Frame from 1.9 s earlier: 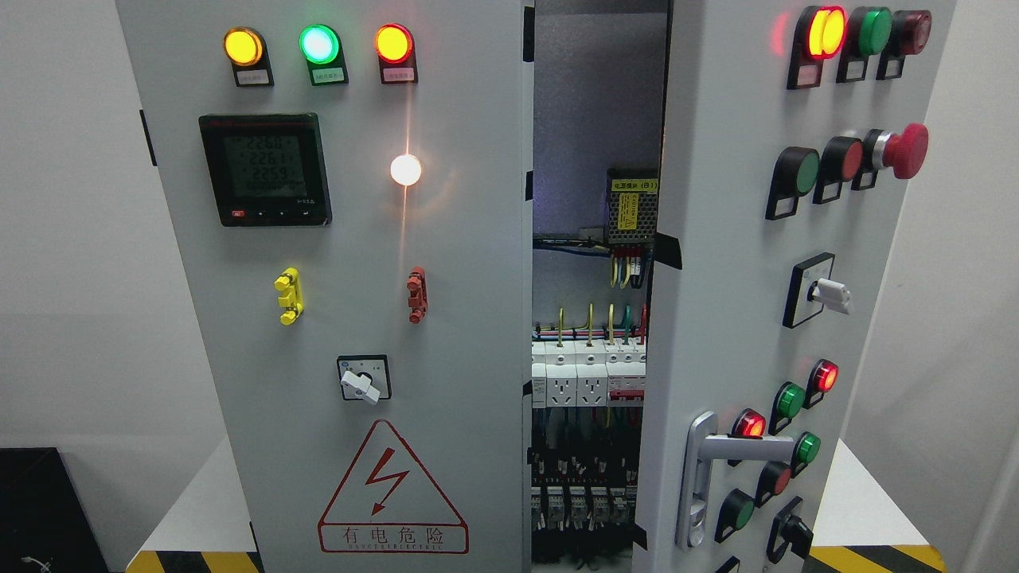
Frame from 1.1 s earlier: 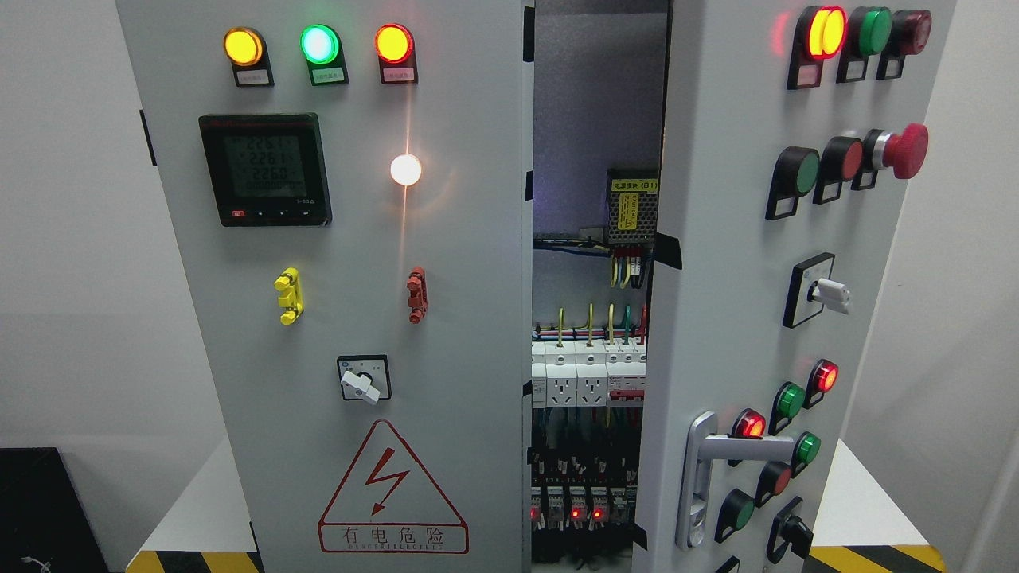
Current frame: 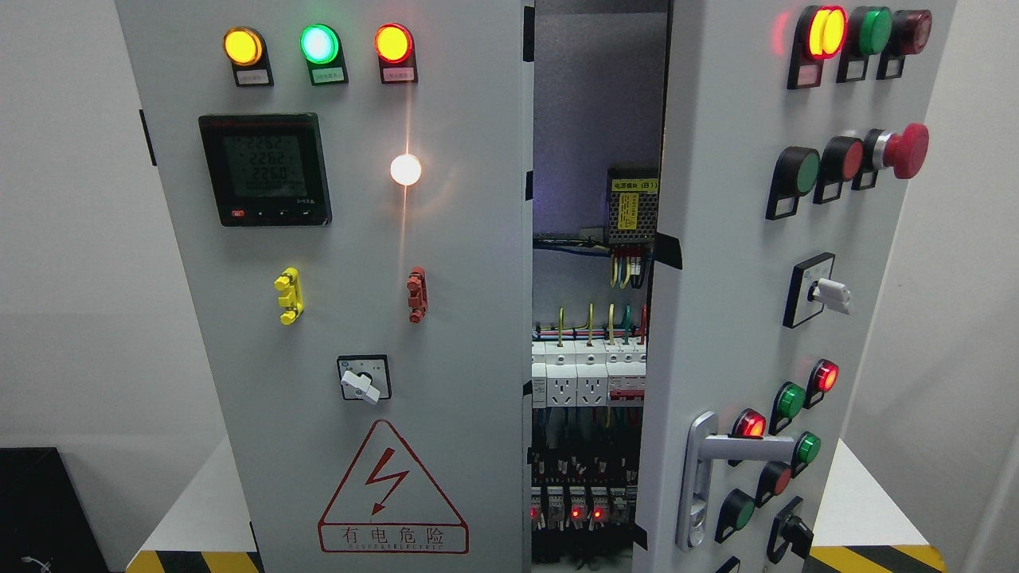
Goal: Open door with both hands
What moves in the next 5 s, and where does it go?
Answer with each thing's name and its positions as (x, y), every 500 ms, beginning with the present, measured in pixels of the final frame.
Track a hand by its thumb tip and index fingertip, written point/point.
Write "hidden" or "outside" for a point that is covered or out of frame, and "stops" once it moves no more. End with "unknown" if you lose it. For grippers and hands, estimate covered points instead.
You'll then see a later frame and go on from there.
left robot hand: outside outside outside outside outside outside outside (403, 452)/(527, 400) (397, 341)/(552, 296) (443, 291)/(589, 264) (495, 248)/(627, 244)

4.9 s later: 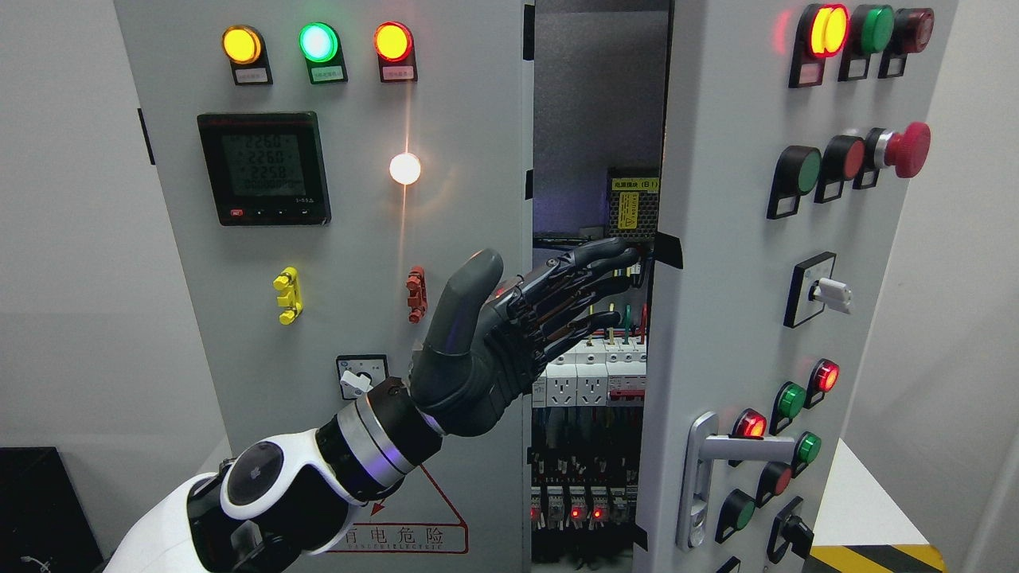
grey cabinet door with handle and push buttons: (779, 271) (779, 271) (779, 271) (784, 271) (802, 272) (848, 274) (899, 280) (926, 293) (932, 305) stops
left robot hand: (489, 255)/(623, 247) (521, 220)/(645, 233) (543, 199)/(664, 228) (561, 196)/(681, 231) (589, 201)/(716, 237) (652, 224)/(794, 259) (736, 251)/(898, 294) (836, 272)/(1006, 320) (934, 271)/(1016, 325) (996, 277)/(1017, 352) (1017, 304)/(1017, 385)

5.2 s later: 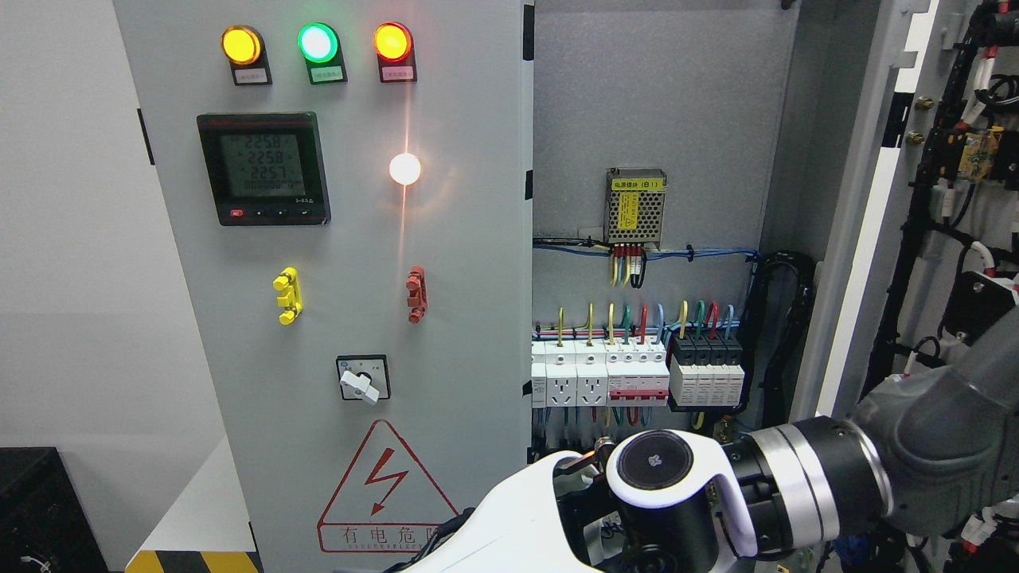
left robot hand: (1017, 322)/(1017, 398) (1017, 383)/(1017, 430) (1017, 340)/(1017, 403) (952, 326)/(980, 372) (686, 438)/(790, 472) outside outside outside outside outside outside

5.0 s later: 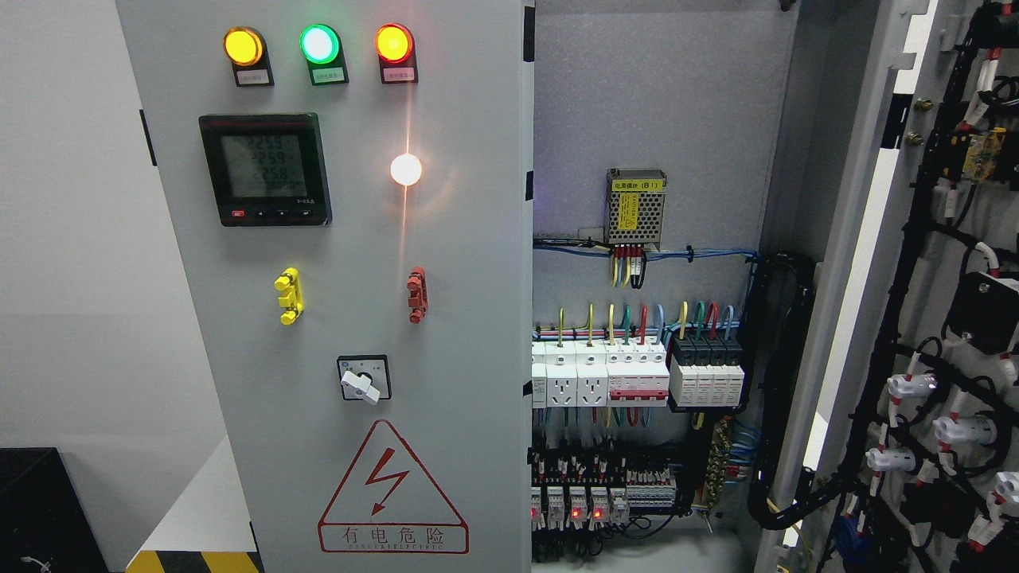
right robot hand: outside outside outside outside outside outside outside outside outside (689, 565)/(648, 534) (661, 530)/(613, 469)

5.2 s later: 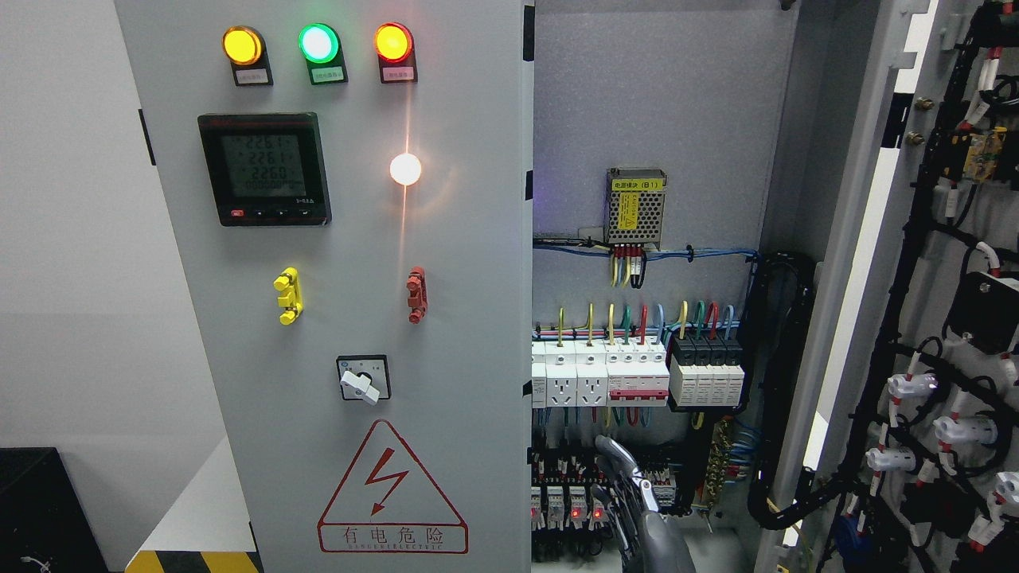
right robot hand: (650, 516)/(599, 441) (610, 462)/(572, 404) (589, 401)/(559, 358) (591, 366)/(563, 331) (594, 339)/(565, 312) (595, 326)/(561, 305) (596, 319)/(555, 301) (600, 318)/(554, 300) stops

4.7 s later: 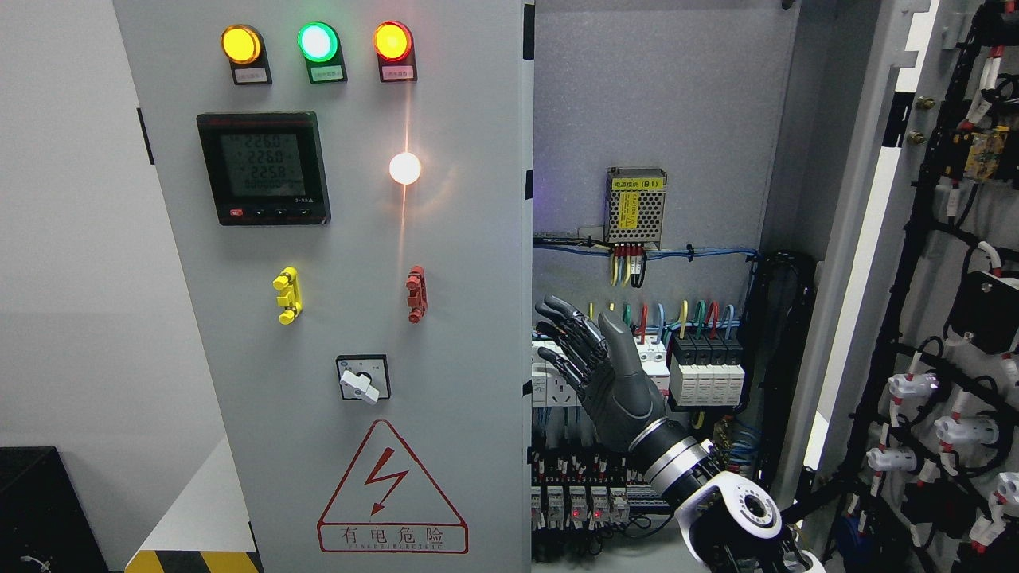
grey cabinet door with meter and warning sign: (355, 271) (355, 271) (355, 271) (354, 271) (354, 271) (347, 271) (339, 272) (325, 273) (309, 273) (299, 274) (298, 274)
right robot hand: (605, 315)/(548, 299) (606, 315)/(546, 299) (599, 323)/(530, 306) (596, 327)/(522, 308) (594, 329)/(518, 310) (589, 330)/(511, 312) (584, 331)/(502, 313) (578, 339)/(489, 321) (571, 350)/(476, 330) (556, 373)/(460, 355) (528, 414)/(439, 405)

